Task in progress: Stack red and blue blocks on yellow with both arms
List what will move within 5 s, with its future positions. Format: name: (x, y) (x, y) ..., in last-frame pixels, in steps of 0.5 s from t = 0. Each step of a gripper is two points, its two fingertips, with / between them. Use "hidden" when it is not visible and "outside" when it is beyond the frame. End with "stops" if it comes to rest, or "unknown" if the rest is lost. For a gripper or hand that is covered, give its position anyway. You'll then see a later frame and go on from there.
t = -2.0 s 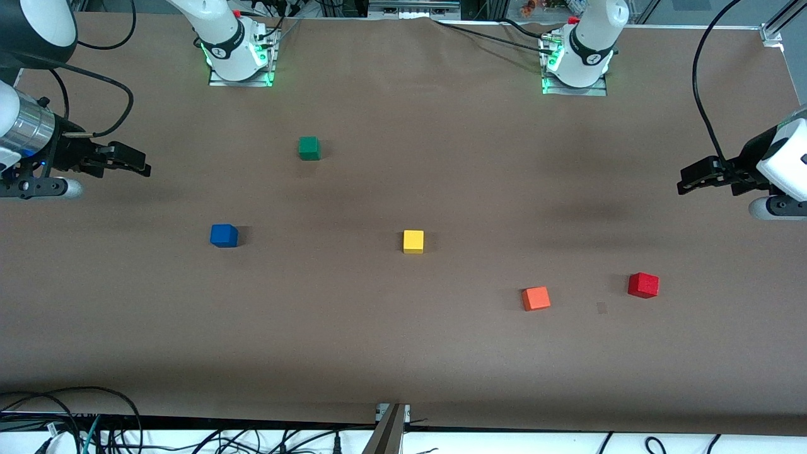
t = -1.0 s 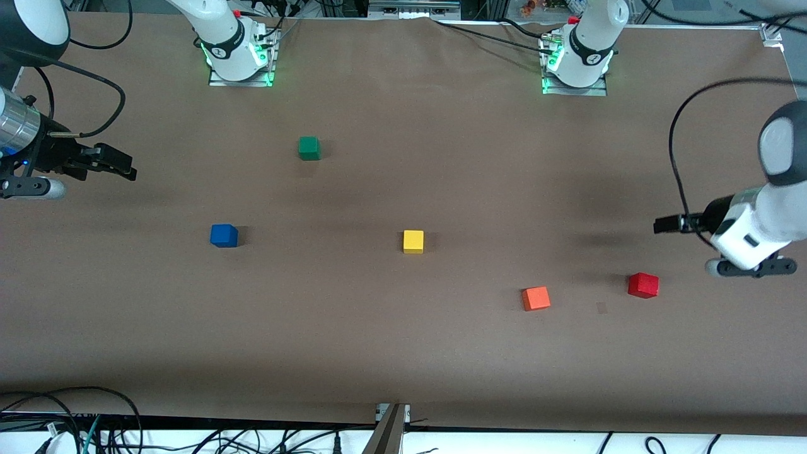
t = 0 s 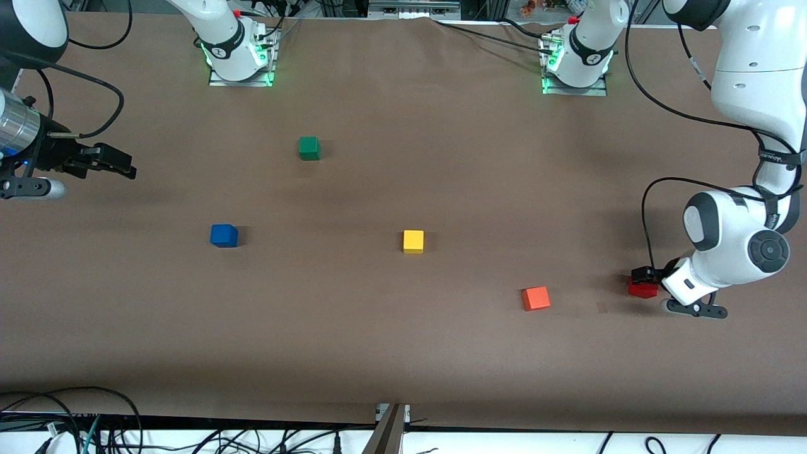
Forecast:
red block: (643, 285) (640, 287) (624, 289) (542, 275) (451, 241) (426, 235) (414, 235) (412, 235) (412, 235) (412, 235) hidden
robot's left gripper: (635, 282)/(669, 287) (626, 280)/(657, 286) (621, 288)/(641, 292) (521, 270)/(543, 272) (429, 228)/(451, 231) (399, 229)/(419, 230) (401, 232)/(421, 234) (402, 233)/(422, 234) (401, 231)/(421, 232) (402, 232)/(422, 233) (397, 233)/(431, 234)
robot's right gripper: (88, 174)/(132, 175) (100, 181)/(143, 182) (139, 205)/(177, 203) (170, 228)/(204, 227) (188, 238)/(221, 236) (190, 240)/(223, 239) (205, 244)/(237, 243) (199, 244)/(232, 244) (201, 238)/(233, 240) (207, 228)/(238, 232) (209, 230)/(239, 236)

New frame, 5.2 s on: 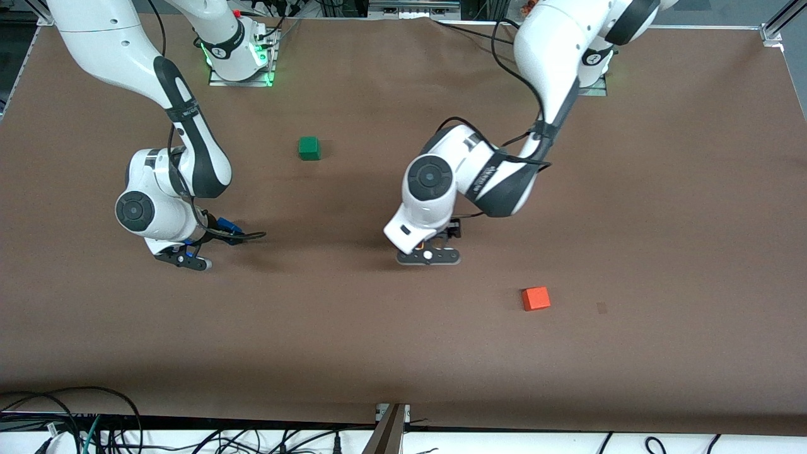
blue block: (228, 231) (223, 228) (252, 223) (316, 228) (384, 234) (404, 236) (412, 234) stops
robot's left gripper: (406, 236)/(443, 236) (494, 263)/(538, 253) (609, 248)/(657, 244) (695, 207)/(747, 202) (684, 168)/(733, 166) stops
robot's right gripper: (210, 230)/(238, 237) (215, 229)/(233, 234) (234, 225)/(256, 227) (329, 220)/(350, 223) (373, 228)/(395, 229) (395, 229)/(416, 230) (404, 233)/(425, 233) (400, 226)/(421, 226) stops

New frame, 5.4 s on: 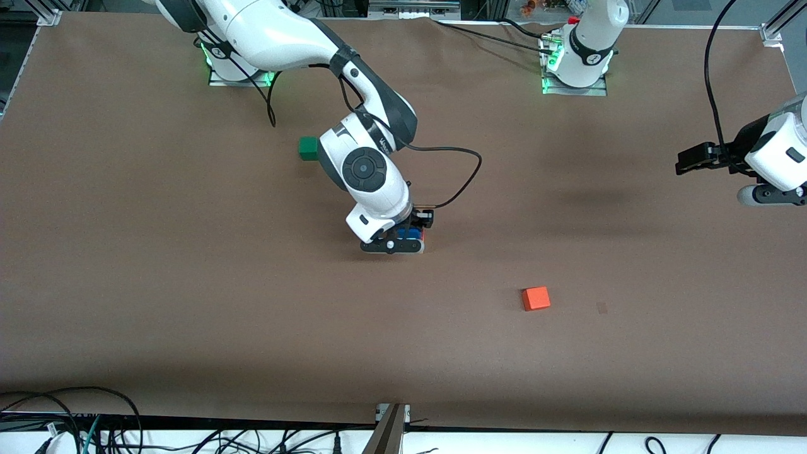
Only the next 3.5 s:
robot's right gripper: (399, 228)/(419, 228) (399, 228)/(420, 228) (396, 227)/(431, 228) (369, 225)/(408, 227) (274, 230)/(316, 240) (168, 212)/(207, 229) (137, 199)/(176, 215) (131, 195)/(172, 203)

